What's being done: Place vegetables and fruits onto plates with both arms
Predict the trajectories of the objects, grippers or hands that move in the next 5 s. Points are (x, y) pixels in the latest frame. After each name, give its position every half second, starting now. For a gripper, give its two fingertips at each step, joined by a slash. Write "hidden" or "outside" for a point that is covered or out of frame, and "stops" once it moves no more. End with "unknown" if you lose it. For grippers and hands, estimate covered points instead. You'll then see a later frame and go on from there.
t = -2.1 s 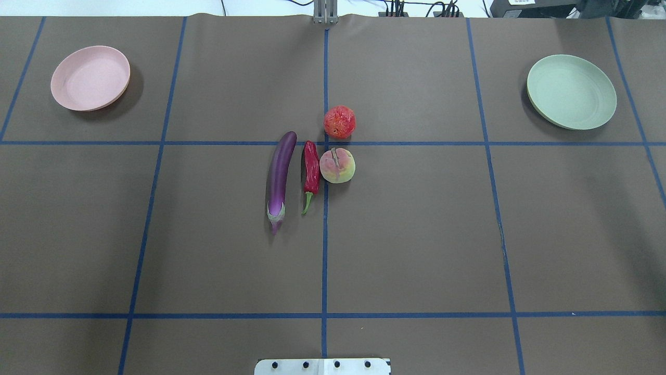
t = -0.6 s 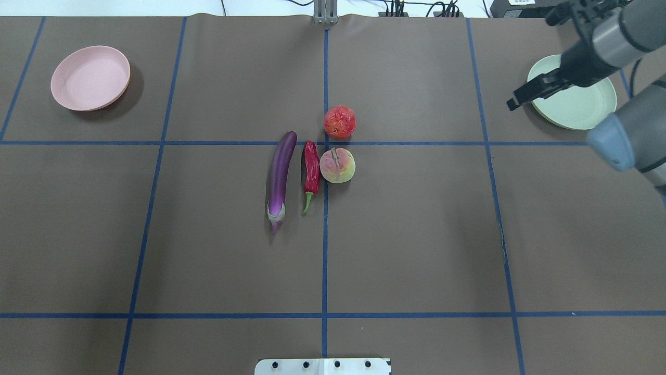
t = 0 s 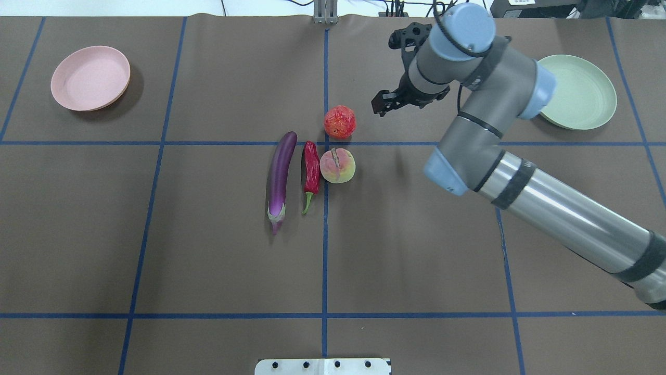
red pomegranate: (339, 123) (339, 123) (339, 123) (339, 123) (355, 112) (415, 68) (545, 44) (583, 79) (583, 105) hidden hidden
robot's right gripper: (385, 112)/(421, 104) (335, 112)/(371, 106) (322, 116)/(358, 110) (321, 126)/(356, 119) (330, 120)/(357, 113) (390, 73)/(418, 63) (531, 54)/(555, 41) (586, 82)/(609, 69) (570, 72)/(600, 61) (476, 80)/(510, 74) (366, 125)/(405, 119)

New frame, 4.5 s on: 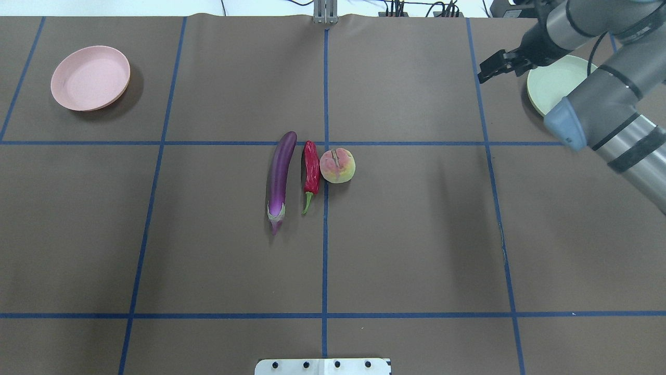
yellow-pink peach: (337, 165) (337, 165) (337, 165) (337, 165) (345, 154) (357, 137) (409, 111) (525, 70) (573, 71) (562, 78) (555, 70)
robot's right gripper: (479, 79)/(512, 73) (368, 124)/(407, 118) (316, 150)/(355, 142) (320, 160)/(357, 151) (320, 166)/(357, 157) (323, 162)/(355, 154) (384, 106)/(415, 96) (506, 72)/(534, 59) (560, 72)/(590, 58) (589, 56)/(625, 50) (662, 87)/outside

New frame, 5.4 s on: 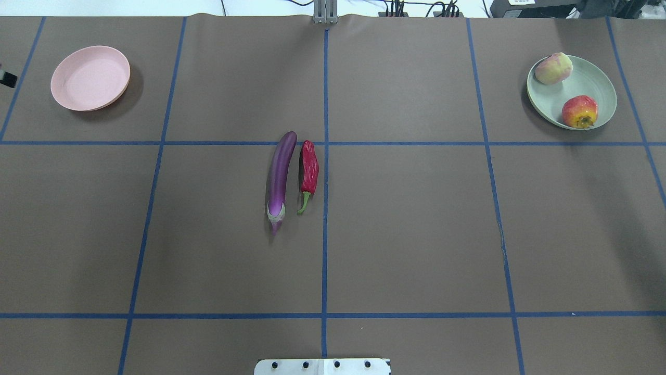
purple eggplant: (280, 179) (280, 179) (280, 179) (280, 179) (280, 179) (260, 158) (222, 117) (180, 84) (131, 77) (82, 69) (68, 68)
robot's left gripper: outside/(13, 82) (123, 106)/(163, 111) (221, 145)/(259, 145) (254, 169)/(290, 169) (265, 179)/(288, 179) (267, 180)/(288, 180) (256, 152)/(270, 153) (158, 69)/(172, 73) (73, 48)/(86, 54) (61, 54)/(87, 66) (101, 44)/(137, 49)

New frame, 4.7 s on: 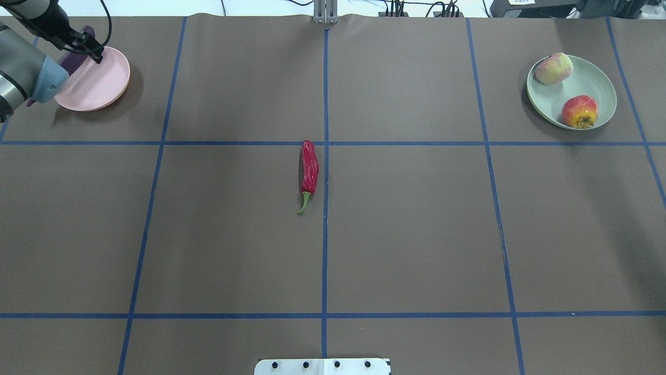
red chili pepper: (309, 175) (309, 175) (309, 175) (309, 175) (309, 175) (307, 163) (276, 140) (206, 118) (135, 96) (93, 83) (94, 83)
robot's left gripper: (67, 48)/(100, 61) (137, 55)/(175, 57) (266, 121)/(304, 114) (304, 169)/(341, 162) (296, 178)/(330, 172) (304, 172)/(321, 169) (270, 122)/(283, 123) (150, 59)/(161, 63) (69, 53)/(80, 61) (51, 43)/(81, 64) (25, 47)/(63, 63)

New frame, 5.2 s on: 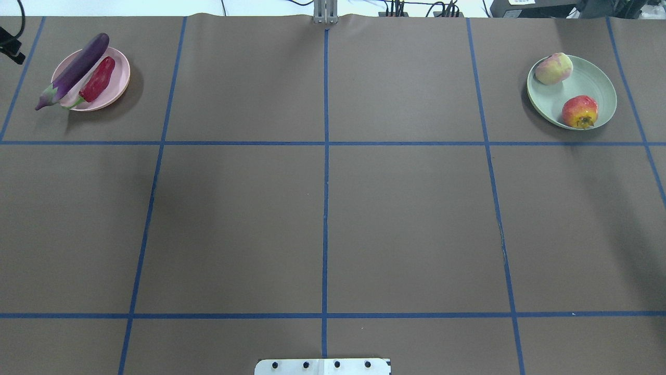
robot's left gripper: outside/(22, 63) outside outside outside outside stops

